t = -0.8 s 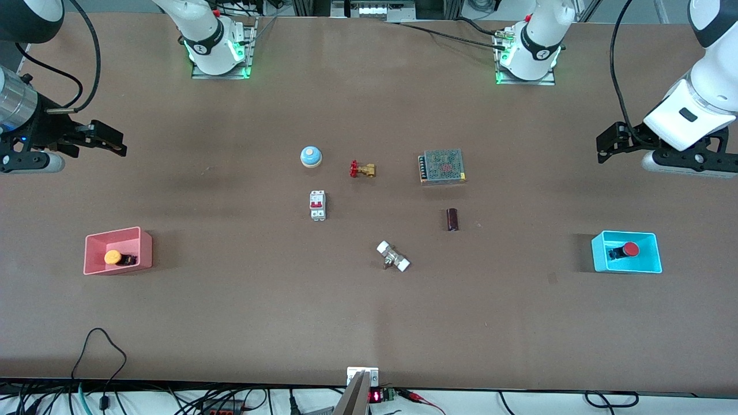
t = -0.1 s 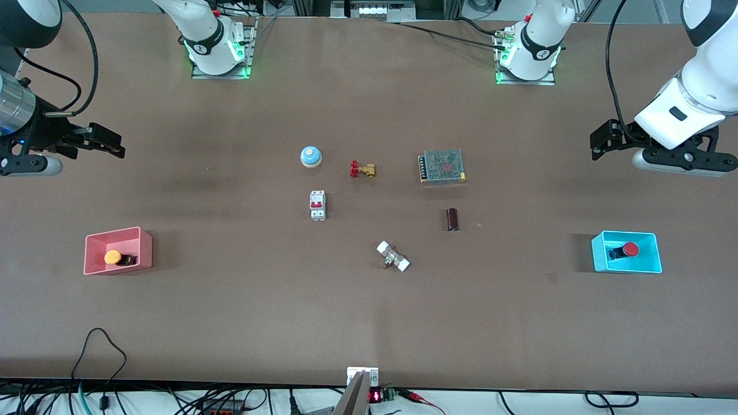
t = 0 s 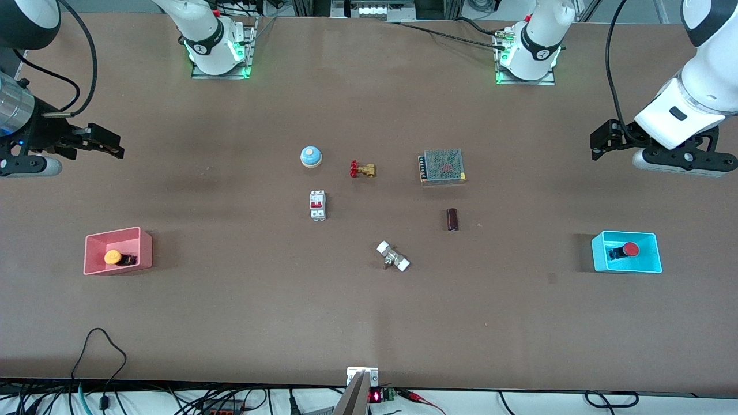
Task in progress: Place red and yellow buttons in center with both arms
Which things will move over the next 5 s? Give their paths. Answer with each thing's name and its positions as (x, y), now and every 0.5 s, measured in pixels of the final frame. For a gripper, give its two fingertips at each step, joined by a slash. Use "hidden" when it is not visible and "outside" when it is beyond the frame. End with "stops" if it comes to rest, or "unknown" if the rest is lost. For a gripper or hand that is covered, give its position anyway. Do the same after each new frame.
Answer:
yellow push button: (119, 258) (119, 258) (119, 258) (119, 258) (119, 258) (119, 258) (119, 258) (119, 258) (119, 258) (115, 249) (144, 223)
red push button: (625, 250) (625, 250) (625, 250) (625, 250) (625, 250) (625, 250) (633, 244) (574, 218) (516, 198) (495, 192) (498, 191)
robot's left gripper: (594, 157)/(642, 162) (595, 156)/(641, 161) (625, 201)/(665, 199) (640, 256)/(677, 257) (616, 255)/(647, 257) (615, 251)/(630, 252) (637, 253)/(653, 254) (572, 218)/(587, 218) (497, 194)/(511, 194) (488, 191)/(502, 192) (492, 192)/(523, 193)
robot's right gripper: (77, 156)/(120, 155) (80, 184)/(122, 180) (78, 230)/(118, 225) (75, 253)/(112, 247) (82, 258)/(118, 252) (92, 262)/(127, 257) (98, 262)/(131, 256) (103, 262)/(130, 257) (111, 261)/(124, 259) (113, 257)/(126, 254) (125, 215)/(139, 212)

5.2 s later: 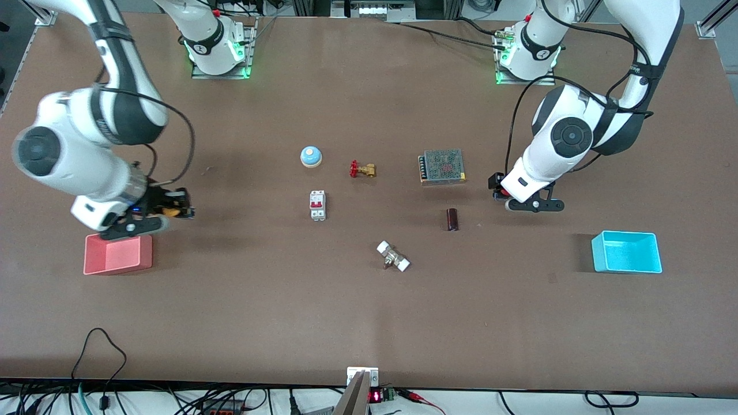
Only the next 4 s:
yellow push button: (178, 211) (232, 212) (252, 209) (259, 209) stops
robot's left gripper: (496, 190)/(529, 190) (496, 197)/(509, 197) (494, 198)/(508, 198) (483, 199)/(510, 198) (493, 200)/(523, 198) (531, 189)/(570, 188) (559, 173)/(606, 174) (584, 180)/(628, 185) (614, 173)/(663, 178)
robot's right gripper: (172, 213)/(186, 210) (226, 213)/(239, 211) (249, 210)/(261, 207) (244, 211)/(265, 206) (227, 221)/(259, 215) (140, 202)/(179, 201) (54, 165)/(98, 167) (51, 162)/(97, 163) (61, 164)/(107, 163)

